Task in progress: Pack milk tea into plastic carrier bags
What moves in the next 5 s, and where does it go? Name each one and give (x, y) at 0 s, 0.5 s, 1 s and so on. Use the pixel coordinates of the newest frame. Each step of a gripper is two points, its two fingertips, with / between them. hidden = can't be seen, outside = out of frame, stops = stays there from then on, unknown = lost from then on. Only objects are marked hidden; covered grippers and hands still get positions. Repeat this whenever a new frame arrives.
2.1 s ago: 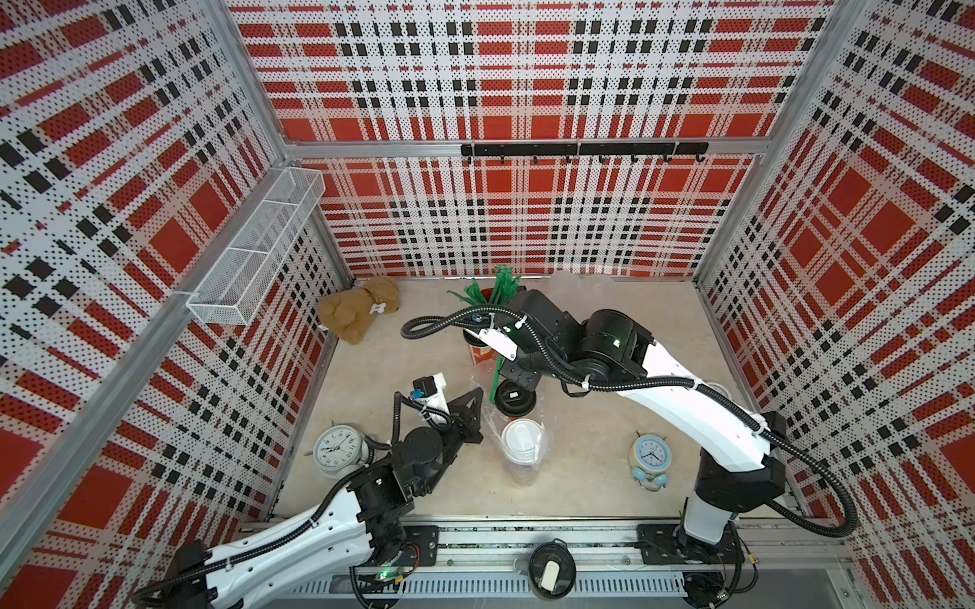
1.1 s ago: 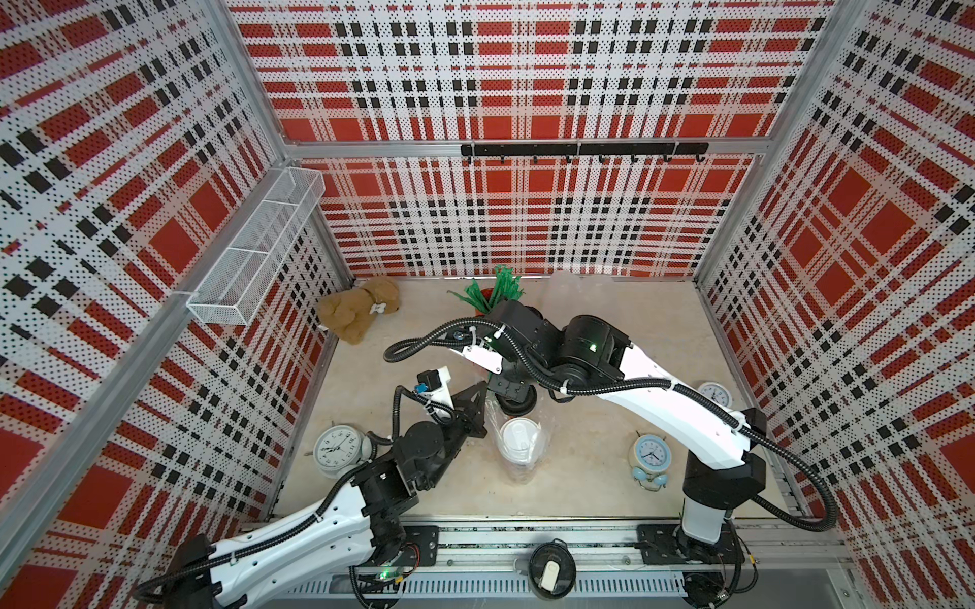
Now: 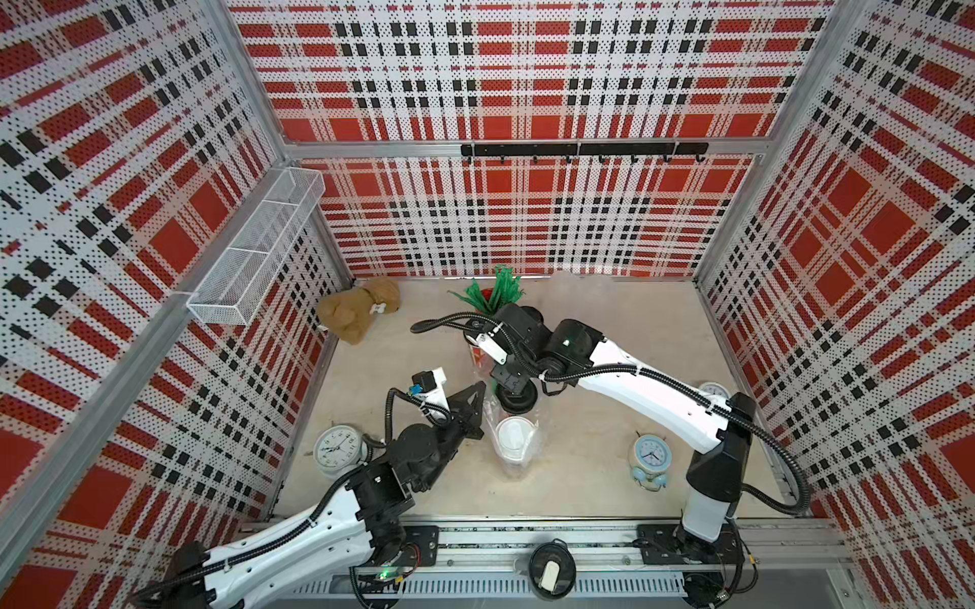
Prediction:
green straw: (500, 292) (500, 292) (500, 292) (500, 292) (500, 292) hidden hidden hidden hidden (497, 295) (495, 319)
robot's left gripper: (482, 384)/(483, 384) (479, 389)/(480, 389) (478, 391)/(478, 391) (472, 395)/(472, 395) (467, 401)/(467, 400) stops
robot's right gripper: (503, 363)/(504, 361) (498, 370)/(499, 368) (486, 384)/(507, 356) (507, 298)/(518, 290) (499, 295)/(508, 291) (468, 305)/(477, 300) (472, 301)/(480, 296) (473, 307)/(479, 303) (481, 300)/(481, 299) (488, 278)/(489, 278) (510, 270)/(511, 269)

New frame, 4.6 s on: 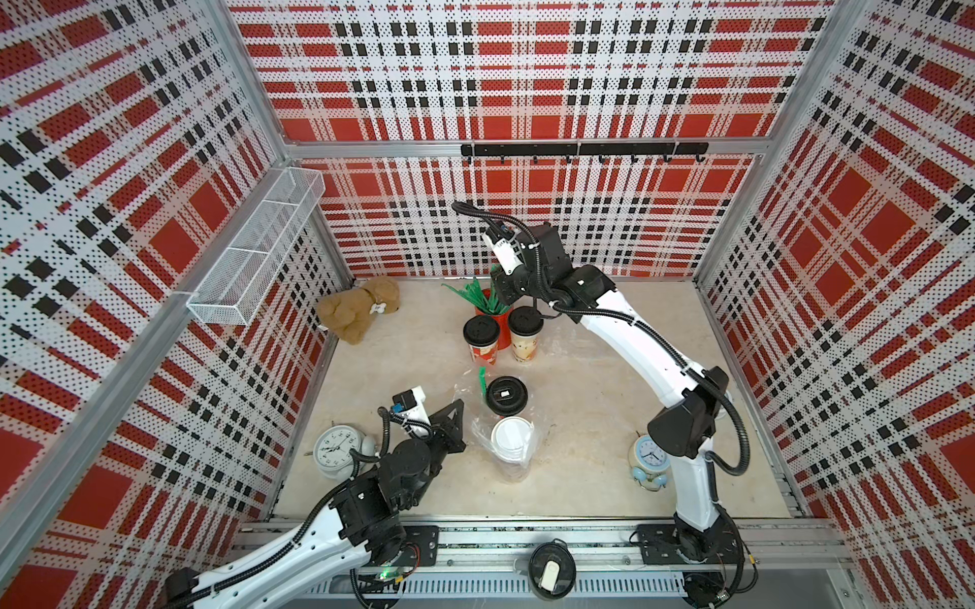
green straw: (497, 295) (494, 325) (503, 388) (510, 420) (507, 407) (501, 410) (496, 415) (499, 424) (501, 435) (504, 445) (506, 455)
robot's right gripper: (491, 275)/(492, 274) (512, 279)/(513, 278) (506, 373)/(507, 372) (513, 402)/(514, 401) (511, 387)/(511, 386) (503, 381)/(503, 379) (497, 398)/(498, 396) (502, 413)/(503, 412) (500, 425)/(500, 423) (504, 447)/(505, 445) (491, 451)/(499, 429)

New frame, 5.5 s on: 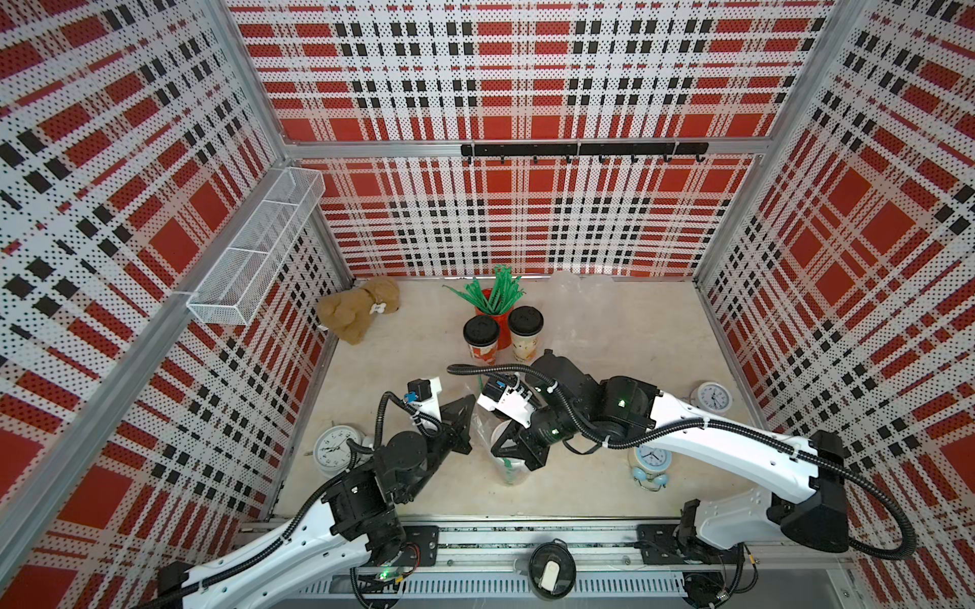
clear plastic carrier bag: (509, 426) (509, 426) (509, 426) (520, 419) (573, 383) (615, 347) (649, 314) (654, 321) (651, 323) (661, 333) (669, 335)
milk tea cup with white lid: (513, 448) (513, 448) (513, 448) (524, 441) (579, 406) (621, 360) (654, 324) (658, 335) (649, 338) (660, 348) (672, 350)
milk tea cup with black lid: hidden hidden hidden (507, 403) hidden (608, 321) (635, 308) (643, 323) (641, 323) (654, 329) (661, 329)
green straw: (507, 461) (508, 462) (508, 462) (521, 456) (582, 424) (633, 375) (660, 340) (663, 349) (646, 350) (657, 360) (667, 362)
robot's left gripper: (474, 398)/(475, 398) (474, 398)/(475, 398) (474, 398)/(474, 398) (480, 395)/(480, 396) (558, 348)/(558, 348) (639, 292)/(639, 292) (672, 266)/(673, 266) (666, 284)/(667, 285) (668, 280)/(669, 280) (669, 290)/(669, 290) (669, 291)/(671, 291)
robot's right gripper: (493, 454)/(494, 453) (493, 445)/(504, 422) (525, 418)/(552, 397) (532, 411)/(533, 410) (573, 343)/(574, 343) (637, 286)/(638, 286) (663, 264)/(663, 265) (669, 270)/(670, 271) (680, 277)/(681, 277) (687, 286)/(688, 287) (693, 293)/(694, 293)

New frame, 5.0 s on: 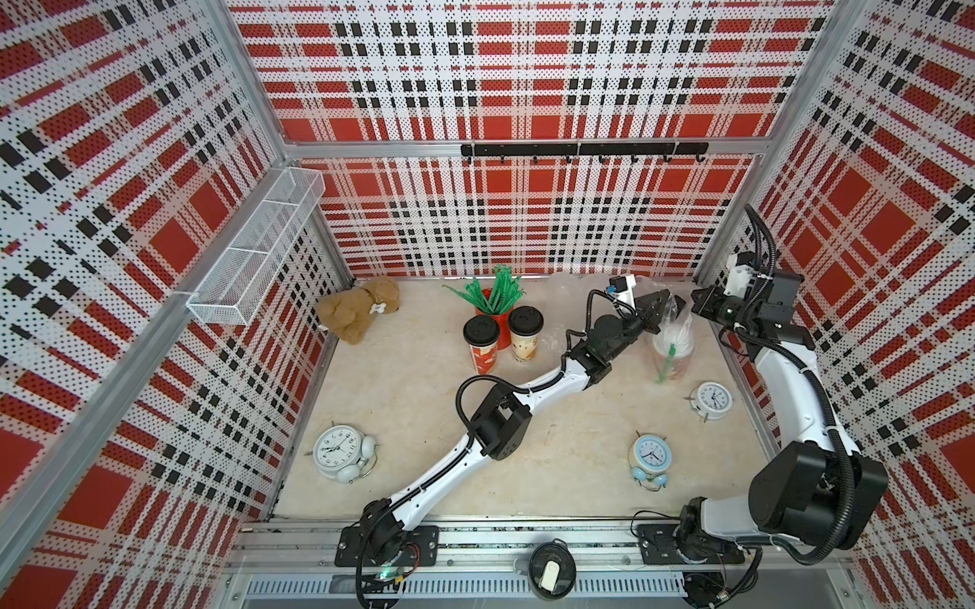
clear plastic carrier bag: (669, 335) (678, 332) (681, 332) (681, 332) (681, 332) (681, 332) (681, 332) (681, 332) (679, 329) (676, 315) (684, 302)
milk tea cup with white lid: (672, 350) (679, 352) (679, 352) (679, 352) (679, 352) (679, 352) (679, 352) (679, 351) (677, 346) (675, 328) (682, 314)
milk tea cup with black lid: (661, 329) (667, 326) (672, 323) (672, 323) (672, 323) (672, 323) (672, 323) (672, 323) (670, 321) (671, 311) (679, 296)
green straw: (667, 362) (679, 364) (679, 364) (679, 364) (679, 364) (679, 364) (679, 364) (679, 364) (675, 358) (669, 336) (678, 323)
robot's left gripper: (669, 291)/(671, 291) (662, 294)/(677, 296) (654, 308)/(672, 311) (648, 285)/(662, 290) (626, 280)/(639, 283) (620, 297)/(634, 301) (622, 305)/(635, 310) stops
robot's right gripper: (693, 293)/(694, 293) (700, 300)/(704, 302) (686, 296)/(715, 311) (700, 287)/(736, 301) (690, 304)/(729, 315) (674, 308)/(715, 315) (685, 301)/(729, 308) (672, 304)/(711, 311) (686, 304)/(687, 304) (689, 279)/(690, 279) (699, 267)/(701, 267)

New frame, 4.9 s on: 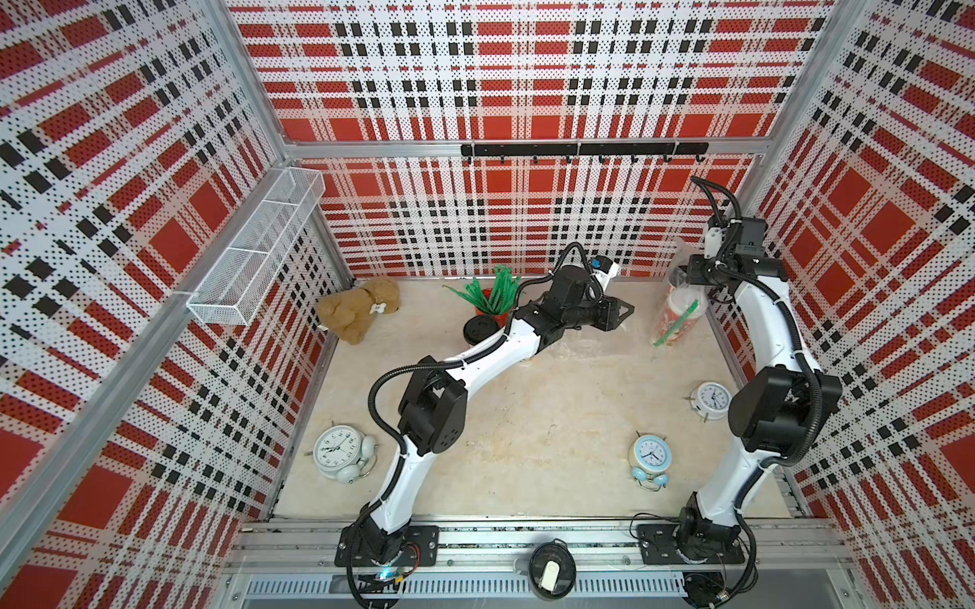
robot's left gripper: (623, 306)/(635, 310) (624, 306)/(635, 311) (624, 308)/(636, 312) (610, 300)/(626, 311) (594, 347)/(607, 364) (591, 345)/(604, 359) (591, 347)/(603, 360) (589, 351)/(603, 367) (604, 370)/(605, 373) (605, 363)/(605, 364) (614, 349)/(615, 349)
robot's right gripper: (696, 268)/(698, 268) (697, 270)/(698, 270) (677, 278)/(715, 277) (691, 269)/(735, 271) (697, 280)/(744, 286) (704, 280)/(754, 287) (707, 278)/(758, 286) (709, 278)/(761, 285) (712, 280)/(766, 288) (711, 283)/(764, 291) (667, 292)/(712, 291)

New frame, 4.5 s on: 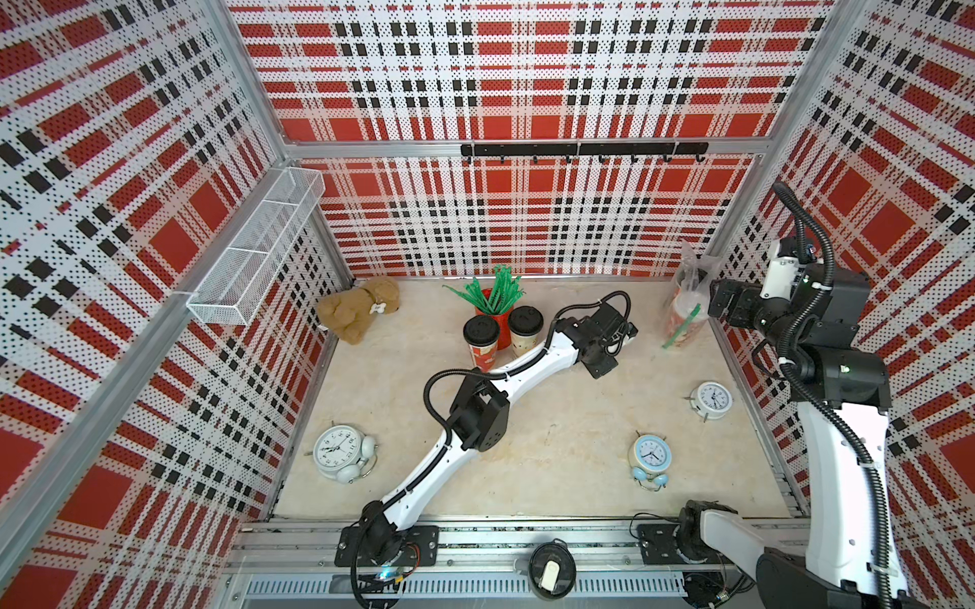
clear plastic carrier bag: (587, 318) (593, 323) (599, 328) (599, 338) (592, 344) (595, 345) (592, 349) (588, 353) (584, 360) (580, 367) (597, 362)
robot's left gripper: (605, 363)/(605, 364) (614, 349)/(615, 349) (613, 311)/(614, 311) (609, 320)/(610, 320) (608, 321)/(609, 321) (611, 320)/(612, 320) (604, 329)/(609, 330) (603, 331)/(606, 331) (586, 330)/(586, 330) (562, 328)/(577, 330) (568, 328)/(589, 331)
robot's right gripper: (711, 283)/(764, 291) (667, 292)/(712, 291) (647, 328)/(664, 325) (623, 351)/(643, 347) (605, 345)/(620, 343) (606, 344)/(606, 344) (612, 341)/(613, 341) (616, 340)/(617, 340) (623, 342)/(624, 342) (620, 351)/(621, 351) (616, 354)/(617, 354)

